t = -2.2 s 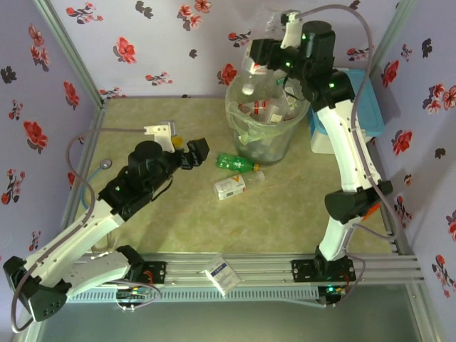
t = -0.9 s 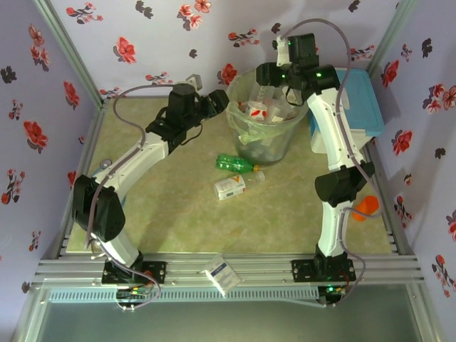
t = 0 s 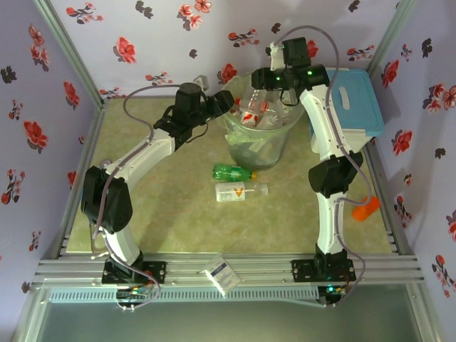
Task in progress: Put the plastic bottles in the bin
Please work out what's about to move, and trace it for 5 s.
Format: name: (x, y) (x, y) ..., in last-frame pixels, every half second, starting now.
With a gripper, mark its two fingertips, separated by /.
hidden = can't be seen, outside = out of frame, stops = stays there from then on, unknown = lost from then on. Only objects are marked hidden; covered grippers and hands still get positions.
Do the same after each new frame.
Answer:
clear bottle with white and orange label: (240, 191) (240, 197) (240, 205) (240, 219) (241, 235) (240, 238) (236, 224) (226, 182) (217, 118) (223, 65) (239, 76)
robot's left gripper: (219, 104)/(231, 97) (219, 103)/(232, 96) (205, 105)/(222, 104) (220, 175)/(235, 195) (235, 213)/(244, 237) (234, 224)/(241, 249) (232, 222)/(238, 241) (226, 202)/(235, 219) (205, 109)/(224, 116) (223, 66)/(240, 63) (231, 82)/(247, 80)
robot's right gripper: (253, 82)/(264, 82) (252, 82)/(269, 81) (261, 75)/(278, 74) (271, 87)/(293, 86) (287, 90)/(311, 89) (290, 91)/(314, 91) (291, 94)/(316, 93) (292, 95)/(316, 95) (285, 95)/(307, 96) (284, 96)/(306, 98) (293, 97)/(314, 101)

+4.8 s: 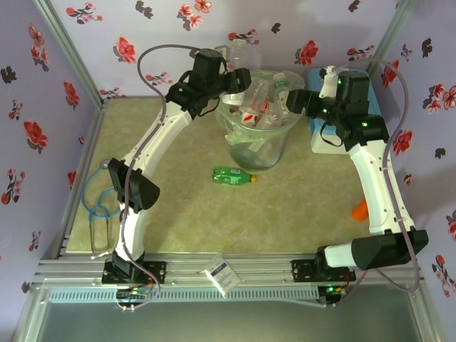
clear bottle with red and white label: (253, 103) (256, 103) (260, 103) stops
clear bottle with white and orange label: (236, 73) (242, 83) (241, 96) stops
green bottle with yellow cap: (233, 176) (233, 176) (233, 176) (233, 176) (233, 176) (233, 176) (233, 176) (233, 176) (234, 176) (234, 174) (220, 165)
robot's left gripper: (229, 78)/(246, 75) (232, 84)/(255, 84) (235, 80)/(251, 81) (237, 84)/(247, 85) (235, 85)/(247, 87) (227, 76)/(247, 81) (180, 140)/(198, 132) (201, 177)/(210, 159) (214, 182)/(220, 165) (219, 179)/(223, 166) (209, 171)/(211, 159)
robot's right gripper: (291, 96)/(312, 99) (291, 96)/(312, 100) (279, 90)/(298, 94) (263, 93)/(281, 96) (263, 92)/(282, 95) (265, 90)/(285, 92) (278, 96)/(299, 95) (283, 105)/(306, 105) (290, 104)/(314, 105) (294, 106)/(317, 107) (287, 108)/(309, 108)

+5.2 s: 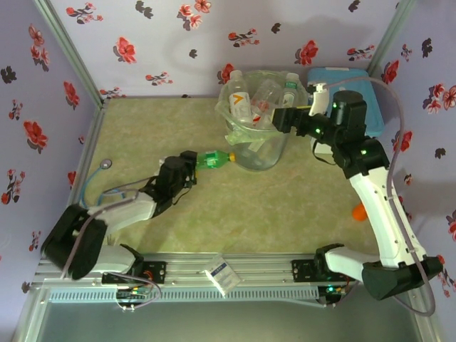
green bottle with yellow cap: (211, 160) (195, 136) (200, 125) (200, 122) (202, 115) (215, 84) (258, 56) (259, 68) (257, 80) (255, 85) (254, 85)
robot's left gripper: (196, 167)/(196, 155) (182, 147)/(176, 135) (190, 137)/(184, 125) (191, 133)/(185, 121) (192, 127)/(184, 115) (188, 127)/(185, 106) (195, 116)/(209, 98) (209, 111)/(226, 102) (212, 113)/(229, 106) stops
robot's right gripper: (274, 111)/(295, 110) (224, 119)/(240, 116) (212, 115)/(229, 116) (208, 110)/(219, 112) (211, 103)/(217, 104) (227, 73)/(234, 73) (267, 43)/(276, 43) (260, 54)/(269, 53) (257, 65)/(265, 63) (254, 70)/(261, 69) (254, 70)/(262, 70)

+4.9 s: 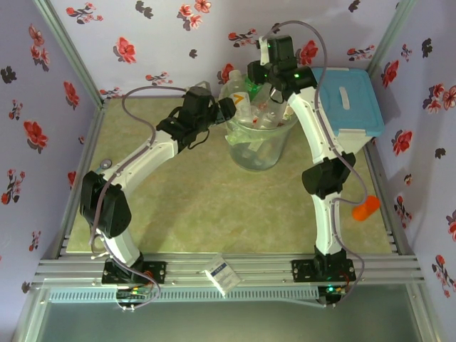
clear bottle with red and white label: (264, 103) (263, 103) (263, 103) (263, 102) (264, 101) (257, 101) (238, 104) (227, 106) stops
clear bottle with white and orange label: (240, 99) (240, 98) (241, 96) (241, 96) (241, 96) (233, 98) (213, 102) (202, 105) stops
green bottle with yellow cap: (254, 85) (257, 85) (261, 83) (261, 83) (262, 83) (254, 83) (233, 84) (220, 86) stops
translucent bin with liner: (259, 120) (259, 120) (261, 120) (261, 120) (261, 120) (253, 121) (235, 122) (224, 124) stops
clear bottle with green and cream label: (289, 105) (289, 105) (287, 105) (287, 105) (287, 105) (280, 105) (261, 104) (249, 104) stops
clear bottle with red cap: (256, 107) (256, 107) (256, 107) (256, 107) (256, 107) (249, 107) (231, 109) (219, 110) stops
robot's left gripper: (213, 112)/(230, 105) (213, 113)/(230, 105) (212, 113)/(230, 105) (206, 110)/(225, 102) (171, 121)/(193, 111) (153, 129)/(174, 116) (143, 133)/(164, 119) (133, 139)/(156, 125) (116, 159)/(143, 150) (112, 172)/(138, 164) (112, 170)/(137, 162)
robot's right gripper: (253, 71)/(260, 70) (262, 73)/(277, 73) (266, 69)/(287, 70) (303, 68)/(328, 75) (297, 82)/(312, 95) (281, 78)/(294, 90) (252, 86)/(265, 97) (259, 87)/(274, 97) (288, 135)/(311, 139) (298, 156)/(322, 158) (304, 156)/(329, 159)

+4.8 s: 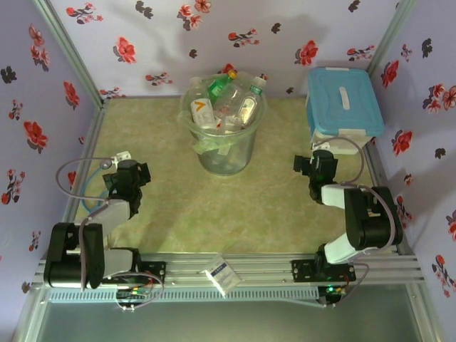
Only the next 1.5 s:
robot's left gripper: (112, 173)/(138, 166) (114, 164)/(139, 157) (120, 163)/(145, 158) (120, 162)/(145, 157)

